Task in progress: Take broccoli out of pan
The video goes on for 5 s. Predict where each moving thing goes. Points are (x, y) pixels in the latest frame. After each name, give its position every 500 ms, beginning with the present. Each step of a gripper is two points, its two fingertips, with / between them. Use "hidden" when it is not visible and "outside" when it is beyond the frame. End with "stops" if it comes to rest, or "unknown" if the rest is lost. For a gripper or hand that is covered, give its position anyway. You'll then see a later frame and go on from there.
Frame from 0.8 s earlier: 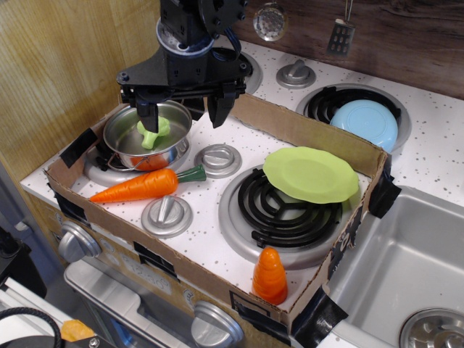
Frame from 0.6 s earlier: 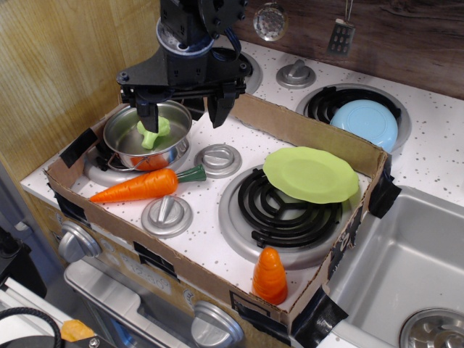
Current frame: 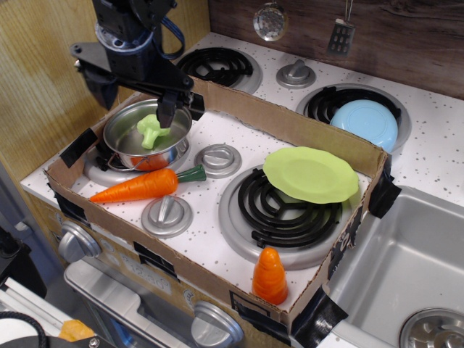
green toy broccoli: (153, 130) (153, 130) (153, 130) (153, 130) (153, 130) (152, 125) (144, 104) (136, 83) (173, 83) (196, 124) (201, 162)
black robot gripper: (107, 109)/(165, 128) (113, 91)/(154, 117) (118, 104)/(156, 126) (123, 118)/(159, 137) (128, 120)/(165, 141) (133, 123)/(167, 142) (126, 105)/(156, 124) (120, 88)/(146, 105) (152, 89)/(185, 107) (174, 132)/(212, 148) (180, 171)/(217, 185)

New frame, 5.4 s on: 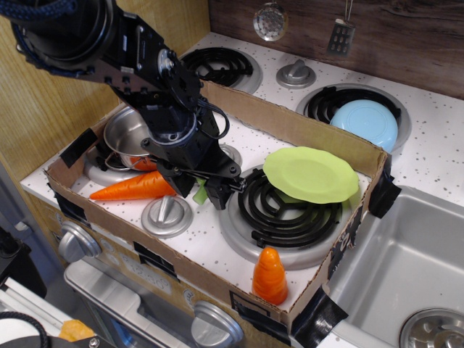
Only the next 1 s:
green toy broccoli: (204, 186) (202, 197) (206, 195)
black robot gripper: (183, 196)/(220, 210) (156, 154)/(207, 176) (137, 91)/(195, 122)

